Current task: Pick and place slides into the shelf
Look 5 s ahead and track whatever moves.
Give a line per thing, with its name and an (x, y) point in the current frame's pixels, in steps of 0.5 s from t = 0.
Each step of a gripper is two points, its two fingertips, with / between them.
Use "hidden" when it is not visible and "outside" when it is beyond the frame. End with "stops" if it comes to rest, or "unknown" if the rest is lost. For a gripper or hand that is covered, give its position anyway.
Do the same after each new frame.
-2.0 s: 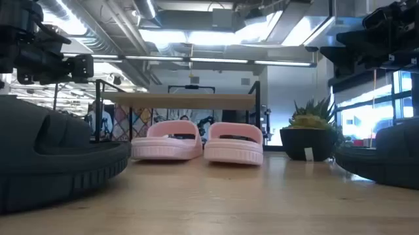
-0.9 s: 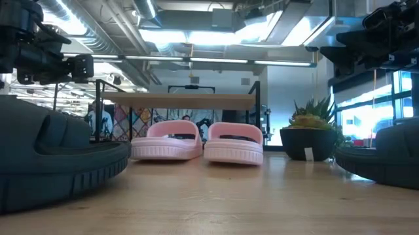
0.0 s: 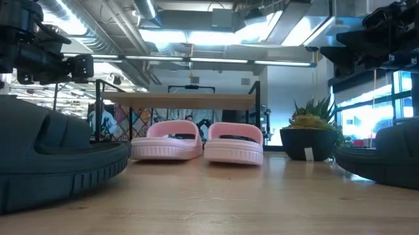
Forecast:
robot's left gripper: (74, 79)/(88, 78) (74, 79)/(88, 78) (74, 79)/(88, 78) (74, 79)/(88, 78) (74, 79)/(88, 78) (74, 79)/(88, 78) (83, 78)/(95, 76) (117, 67)/(119, 62) stops
robot's right gripper: (336, 37)/(320, 49) (336, 37)/(320, 49) (335, 30)/(321, 51) (333, 23)/(320, 45) outside/(301, 16) (254, 15)/(252, 25) (235, 73)/(234, 77) (224, 104)/(227, 106) (232, 134)/(235, 131) (233, 129)/(235, 126) (228, 124)/(228, 124)

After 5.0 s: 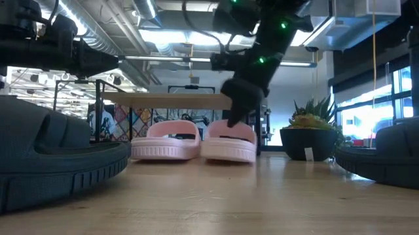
pink slide sandal: (228, 142) (214, 62) (214, 24) (221, 48) (228, 71) (234, 80) (235, 82) (235, 86) stops
pink slide sandal: (167, 141) (156, 141) stops
robot's left gripper: (118, 65)/(118, 60) (118, 65)/(118, 60) (118, 70)/(118, 65) (118, 70)/(118, 65) (116, 72)/(118, 68) stops
robot's right gripper: (228, 124)/(228, 124) (204, 49)/(204, 49) (218, 21)/(218, 21) (224, 65)/(224, 65) (227, 73)/(227, 73) (230, 76)/(230, 76) (232, 78)/(232, 77) (234, 79)/(234, 78) (223, 61)/(224, 60) (179, 30)/(179, 32) (179, 85)/(179, 87)

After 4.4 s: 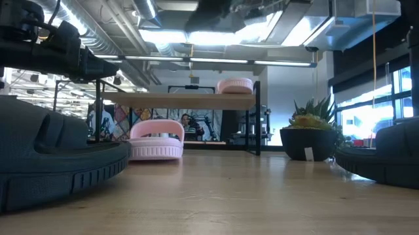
pink slide sandal: (156, 141) (156, 141) (156, 141) (156, 141) (160, 140) (164, 139) (165, 98) (165, 8) (180, 55) (194, 58) (198, 76)
robot's right gripper: (185, 28)/(185, 30) (179, 77)/(179, 79) (170, 82)/(171, 87) (170, 101)/(170, 102) (168, 126)/(172, 121) (171, 129)/(172, 127) (166, 92)/(166, 92) (176, 8)/(176, 8) (190, 51)/(191, 51) (204, 53)/(204, 53) (207, 68)/(207, 68)

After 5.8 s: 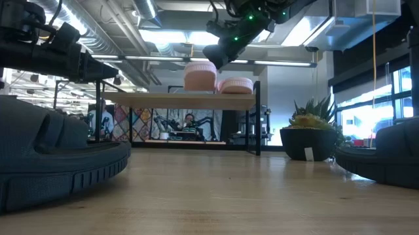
pink slide sandal: (200, 77) (202, 79) (204, 80) (205, 82) stops
robot's right gripper: (208, 69)/(209, 68) (206, 69)/(210, 68) (205, 67)/(210, 65) (207, 74)/(214, 71) (207, 70)/(214, 70) (207, 44)/(205, 55) (208, 63)/(208, 71) (208, 66)/(209, 73) (203, 64)/(204, 70) (206, 70)/(205, 77) (199, 79)/(199, 86)

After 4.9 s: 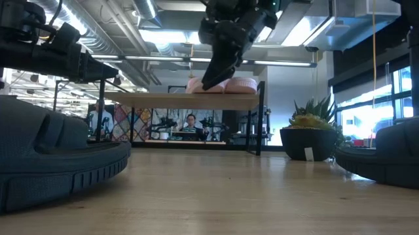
robot's left gripper: (116, 75)/(118, 72) (116, 75)/(118, 72) (116, 75)/(118, 72) (116, 75)/(118, 72) (116, 75)/(118, 72) (117, 74)/(118, 67) (115, 31)/(106, 17) outside outside (41, 57)/outside (52, 106)/(6, 119)
robot's right gripper: (203, 82)/(203, 89) (190, 74)/(192, 80) (179, 56)/(181, 64) (205, 13)/(204, 26) outside/(253, 5) outside outside/(352, 11) (317, 17)/(324, 30) (291, 77)/(299, 85) (276, 94)/(283, 95) (285, 102)/(291, 101)

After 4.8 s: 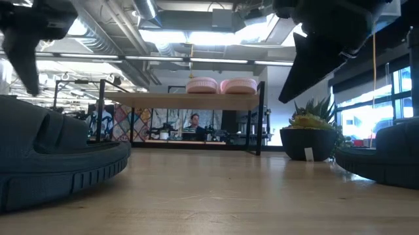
black slide sandal: (58, 145) (58, 145) (50, 126) (74, 97) (87, 105) (97, 123) (102, 135) (103, 139) stops
robot's left gripper: (36, 97)/outside (50, 121)/(11, 135) (57, 120)/(55, 121) (106, 93)/(106, 93) (105, 126)/(105, 126) (113, 127)/(113, 127) (122, 124)/(121, 129) (120, 128)/(117, 137) (121, 107)/(120, 109) (53, 95)/(27, 77) (79, 145)/(65, 145)
robot's right gripper: (282, 99)/(287, 98) (285, 101)/(292, 101) (289, 104)/(295, 104) (285, 108)/(292, 106) (287, 110)/(294, 108) (282, 109)/(290, 107) (282, 109)/(290, 107) (283, 109)/(290, 107) (284, 110)/(292, 108) (286, 111)/(293, 109) (282, 109)/(290, 109)

